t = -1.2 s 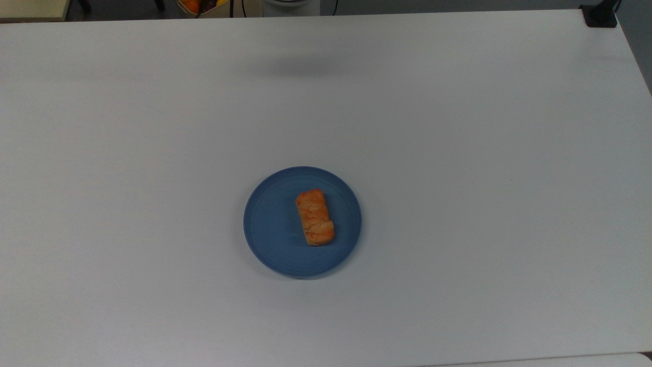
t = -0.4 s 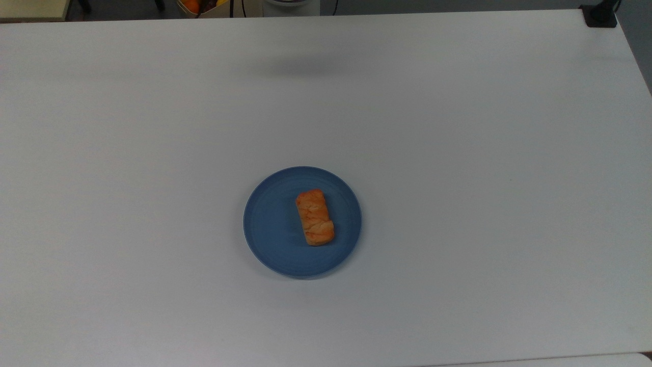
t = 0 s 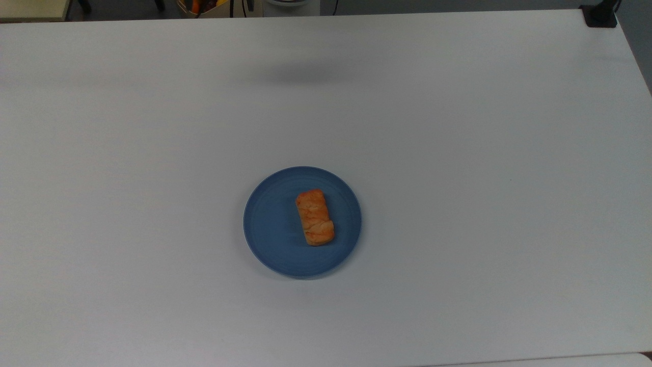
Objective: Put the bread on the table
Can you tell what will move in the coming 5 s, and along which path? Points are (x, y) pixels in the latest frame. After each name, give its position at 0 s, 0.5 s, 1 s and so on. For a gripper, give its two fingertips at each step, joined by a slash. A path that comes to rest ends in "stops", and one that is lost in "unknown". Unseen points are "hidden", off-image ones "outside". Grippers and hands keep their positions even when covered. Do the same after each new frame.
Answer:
golden brown bread: (315, 217) (315, 217) (315, 217) (315, 217) (315, 217) (315, 217) (315, 217) (315, 217) (315, 219) (310, 193) (292, 172)
gripper: (193, 7)/(249, 8) (210, 44)/(265, 44) (241, 105)/(295, 104) (263, 146)/(314, 143) (275, 181)/(325, 177) (284, 202)/(330, 198) (290, 219)/(335, 215) (295, 222)/(331, 220) (310, 225)/(318, 224) (308, 205)/(316, 204) (292, 171)/(299, 171)

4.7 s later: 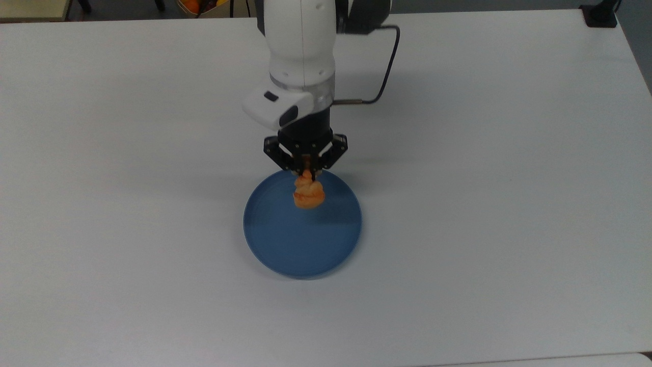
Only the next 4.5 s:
golden brown bread: (308, 178) (283, 168) (190, 164) (123, 172) (129, 206) (135, 229) (133, 235) stops
gripper: (303, 186)/(312, 186) (282, 171)/(290, 172) (181, 166)/(188, 167) (112, 174)/(120, 175) (127, 214)/(136, 214) (129, 234)/(143, 235) (119, 234)/(157, 236) (115, 232)/(161, 235) (97, 219)/(151, 223) (155, 129)/(212, 128)

